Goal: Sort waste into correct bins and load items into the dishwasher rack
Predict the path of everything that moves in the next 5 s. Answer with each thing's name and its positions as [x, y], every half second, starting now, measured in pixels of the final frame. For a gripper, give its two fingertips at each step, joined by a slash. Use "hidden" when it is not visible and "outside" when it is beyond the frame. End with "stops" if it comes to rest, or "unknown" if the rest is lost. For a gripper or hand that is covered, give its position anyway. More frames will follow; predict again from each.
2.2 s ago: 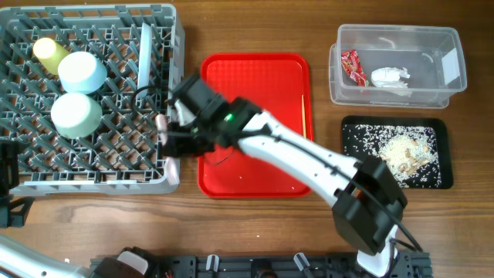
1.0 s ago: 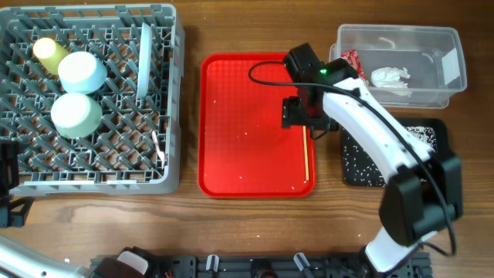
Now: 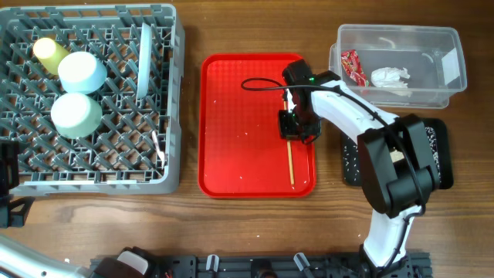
wooden chopstick: [289, 141] [206, 89] [160, 101] [157, 117] stops
robot's right gripper: [288, 139]/[288, 139] [207, 75]/[207, 75] [161, 99]/[161, 99] [160, 110]/[171, 110] [260, 77]/[296, 83] [316, 125]/[359, 139] [316, 116]/[359, 129] [345, 120]/[389, 132] [408, 147]/[455, 160] [348, 142]/[392, 131] [346, 143]/[386, 135]

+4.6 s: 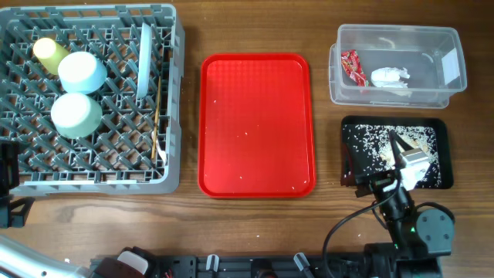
robot's left gripper: [31, 196]/[29, 146] [31, 196]/[29, 146] [31, 196]/[29, 146] [31, 196]/[29, 146] [31, 196]/[29, 146] [27, 212]/[29, 160] [94, 169]/[122, 139] [140, 148]/[174, 145] [146, 143]/[183, 149] [132, 146]/[170, 145] [128, 149]/[167, 146]
robot's right gripper: [345, 143]/[387, 132] [349, 141]/[389, 136] [367, 139]/[409, 142] stops

